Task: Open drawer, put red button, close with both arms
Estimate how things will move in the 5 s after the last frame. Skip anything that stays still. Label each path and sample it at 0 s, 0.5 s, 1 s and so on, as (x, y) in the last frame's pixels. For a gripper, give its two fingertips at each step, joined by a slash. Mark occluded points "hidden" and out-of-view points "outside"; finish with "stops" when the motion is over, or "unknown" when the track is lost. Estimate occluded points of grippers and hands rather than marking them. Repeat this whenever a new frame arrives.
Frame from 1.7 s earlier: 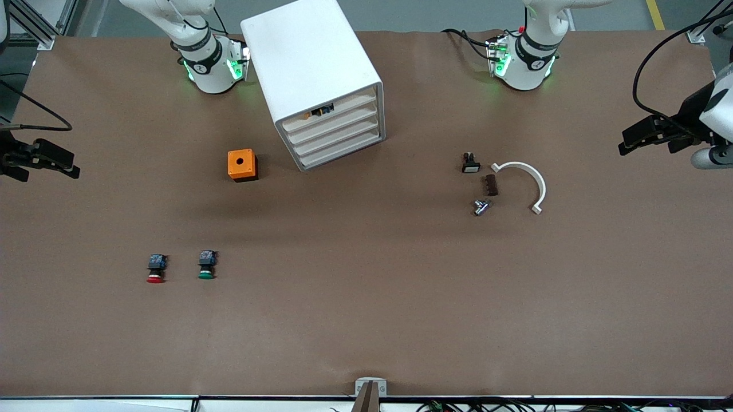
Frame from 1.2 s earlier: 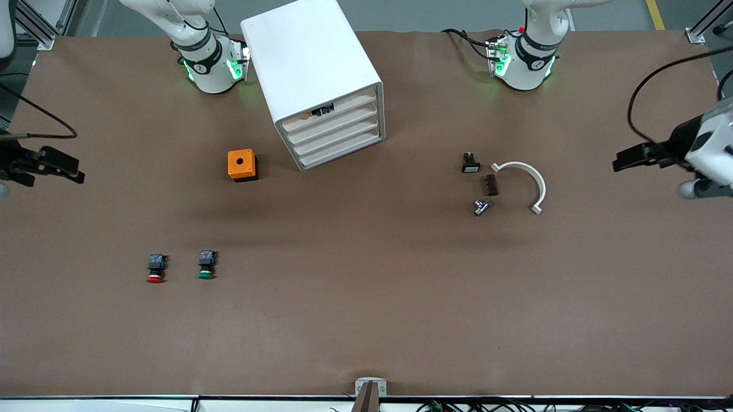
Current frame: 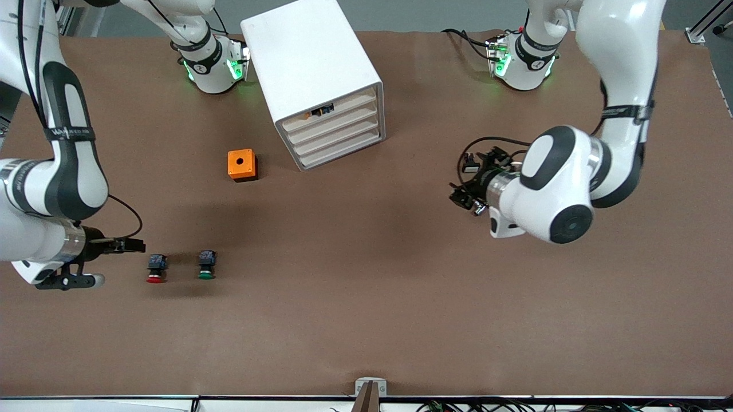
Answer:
red push button: (156, 269) (156, 269) (156, 269) (155, 269) (154, 268) (149, 255) (144, 243) (147, 228) (173, 216) (230, 199) (292, 188)
white cabinet drawer: (316, 90) (316, 90) (316, 90) (316, 90) (316, 90) (316, 90) (316, 90) (318, 95) (327, 117) (333, 129) (333, 129)
robot's left gripper: (454, 184)/(479, 157) (406, 153)/(420, 124) (376, 141)/(381, 119) (368, 130)/(370, 118) (361, 121)/(363, 109) (358, 115)/(360, 107) (358, 113)/(358, 110) (361, 119)/(361, 116) (374, 143)/(374, 139) (382, 157)/(383, 152) (383, 172)/(391, 151)
robot's right gripper: (107, 249)/(141, 247) (130, 261)/(160, 260) (135, 263)/(163, 263) (147, 264)/(160, 264) (150, 264)/(162, 265) (154, 260)/(166, 262) (142, 240)/(155, 243) (144, 218)/(158, 224) (172, 205)/(185, 213) (230, 186)/(241, 198) (291, 173)/(300, 186)

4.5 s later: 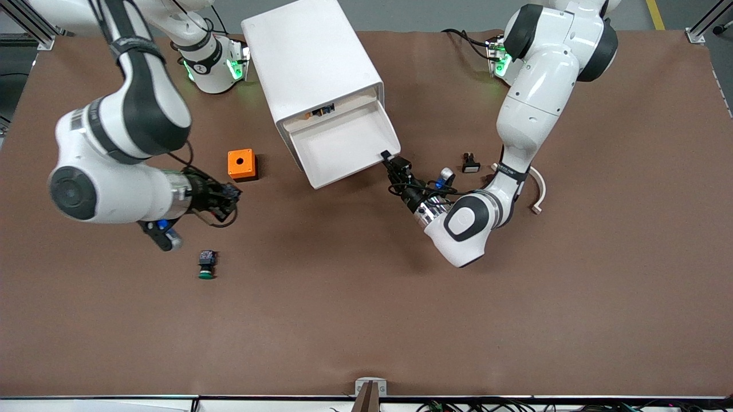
red push button: (225, 200) (287, 189) (323, 177) (341, 165) (346, 162) (347, 162) (346, 160) (346, 159) hidden (329, 125) (328, 124)
white cabinet drawer: (333, 129) (333, 129) (333, 129) (333, 129) (333, 129) (333, 129) (333, 129) (331, 125) (323, 109) (318, 95) (316, 91)
robot's left gripper: (382, 156)/(383, 152) (383, 170)/(390, 151) (385, 181)/(404, 155) (390, 210)/(415, 187) (383, 230)/(411, 213) (379, 228)/(409, 213) (365, 214)/(395, 201) (341, 190)/(370, 177) (330, 166)/(357, 152) (324, 152)/(349, 137) (322, 146)/(346, 129)
robot's right gripper: (224, 188)/(235, 199) (285, 174)/(294, 187) (338, 162)/(344, 174) (348, 154)/(353, 167) (349, 149)/(354, 166) (313, 156)/(324, 187) (226, 182)/(247, 208) (128, 201)/(162, 212) (54, 200)/(94, 198) (23, 174)/(71, 171) (1, 162)/(53, 160)

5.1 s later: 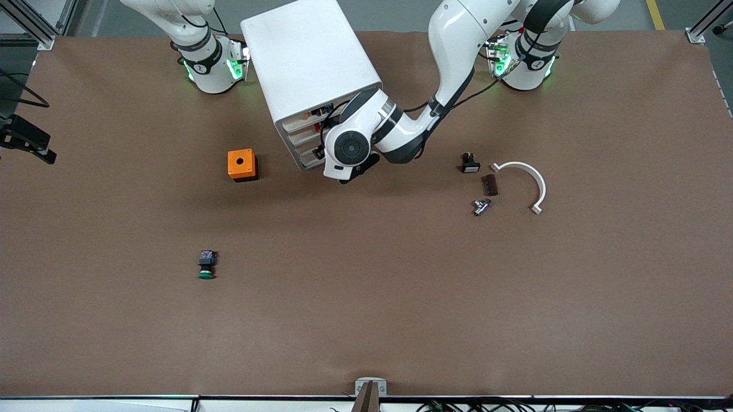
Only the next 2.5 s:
robot's left gripper: (322, 146)/(346, 129) (338, 174)/(363, 156) (413, 191)/(446, 172) (532, 170)/(573, 159) (588, 162)/(632, 159) (623, 156)/(666, 155)

